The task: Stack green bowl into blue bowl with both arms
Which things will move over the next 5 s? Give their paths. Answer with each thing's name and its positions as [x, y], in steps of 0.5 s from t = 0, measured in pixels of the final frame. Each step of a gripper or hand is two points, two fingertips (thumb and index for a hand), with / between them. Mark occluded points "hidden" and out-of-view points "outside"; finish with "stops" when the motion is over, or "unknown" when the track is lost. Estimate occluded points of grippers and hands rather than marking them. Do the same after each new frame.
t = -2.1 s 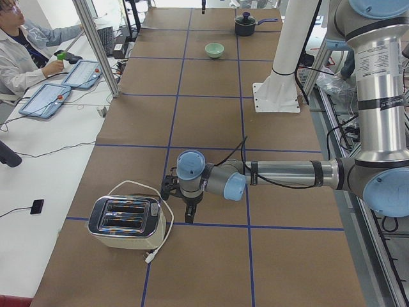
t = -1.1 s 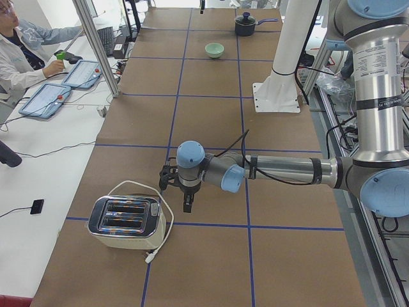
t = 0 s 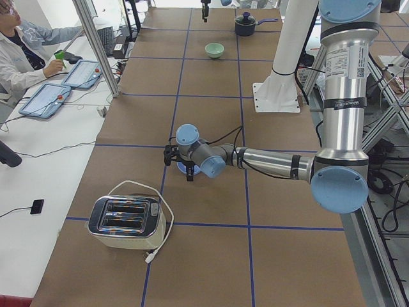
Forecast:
blue bowl: [189, 166] [189, 166] [189, 166] [189, 166] [189, 166] [189, 166] [188, 164] [188, 160] [187, 156] [187, 153] [187, 151]
robot's left gripper: [191, 178]/[192, 161] [190, 178]/[191, 163] [189, 177]/[190, 164] [189, 177]/[190, 165] [189, 178]/[190, 166] [188, 178]/[189, 168] [188, 171]/[188, 170] [188, 171]/[188, 170] [188, 164]/[188, 164] [188, 160]/[188, 159] [188, 158]/[188, 157]
robot's right gripper: [205, 22]/[203, 19] [209, 26]/[207, 24] [212, 34]/[210, 32] [213, 39]/[211, 37] [214, 44]/[212, 41] [215, 45]/[213, 42] [215, 46]/[212, 43] [216, 47]/[213, 44] [216, 49]/[213, 46] stops

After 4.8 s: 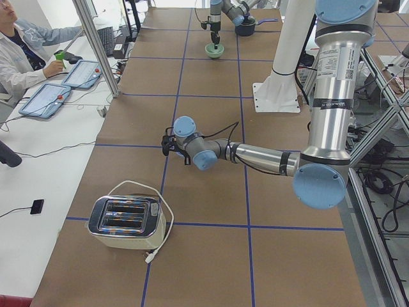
green bowl: [214, 50] [215, 51] [215, 51] [214, 49] [212, 48] [206, 47] [198, 48] [195, 54] [194, 57] [194, 59] [195, 62]
blue bowl: [187, 151] [188, 150] [188, 149] [188, 148] [187, 147] [186, 129] [188, 106] [195, 97] [197, 92] stops
robot's left gripper: [188, 158]/[188, 158] [188, 158]/[188, 157] [188, 158]/[188, 157] [188, 158]/[188, 157] [188, 154]/[188, 154] [189, 138]/[189, 138] [193, 116]/[192, 116] [201, 103]/[201, 102] [202, 99]/[202, 99] stops
robot's right gripper: [216, 49]/[214, 48] [215, 48]/[214, 47] [214, 48]/[214, 47] [214, 47]/[214, 47] [210, 45]/[210, 45] [203, 44]/[203, 43] [197, 45]/[197, 45] [196, 51]/[196, 51] [195, 54]/[195, 53] [196, 56]/[196, 56] [198, 60]/[198, 59]

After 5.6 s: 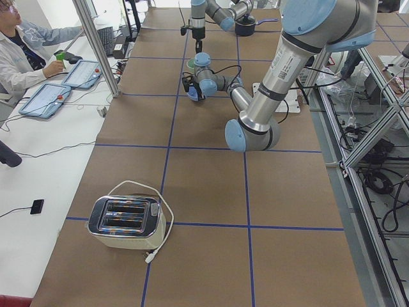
green bowl: [197, 65] [197, 68] [198, 71] [198, 74] hidden hidden hidden hidden hidden hidden [197, 88]
robot's left gripper: [200, 100]/[199, 98] [198, 101]/[196, 92] [193, 102]/[191, 93] [191, 105]/[190, 95] [191, 105]/[189, 95] [191, 106]/[189, 96] [191, 107]/[189, 97] [191, 107]/[189, 97] [191, 107]/[189, 97] [191, 107]/[190, 97] [191, 118]/[190, 107]
robot's right gripper: [200, 62]/[200, 62] [200, 63]/[200, 63] [199, 66]/[199, 66] [197, 73]/[197, 73] [198, 77]/[198, 77] [199, 79]/[199, 78] [199, 79]/[199, 79] [199, 79]/[199, 79] [198, 81]/[198, 76] [193, 70]/[193, 64] [187, 52]/[188, 47]

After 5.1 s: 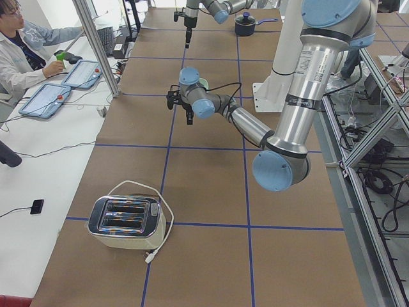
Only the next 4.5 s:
green-handled stick: [70, 44] [70, 44] [69, 40] [69, 39] [69, 38] [71, 39] [71, 38] [67, 37] [60, 34] [53, 31]
hand on the left: [61, 61]/[65, 65] [61, 61]/[65, 65] [60, 59]/[67, 62] [61, 59]/[69, 62] [62, 59]/[70, 62] [62, 59]/[69, 60] [59, 57]/[65, 57] [57, 56]/[61, 54] [55, 57]/[59, 55] [53, 59]/[56, 55]
robot's left gripper: [190, 121]/[190, 110] [187, 148]/[189, 135] [191, 172]/[195, 157] [198, 196]/[202, 177] [201, 211]/[205, 192] [207, 216]/[208, 195] [202, 216]/[202, 195] [201, 223]/[203, 200] stops
robot's right gripper: [187, 50]/[188, 45] [188, 36]/[189, 31] [199, 28]/[200, 22] [206, 19]/[206, 13] [210, 13]/[210, 7] [213, 11]/[213, 6] stops

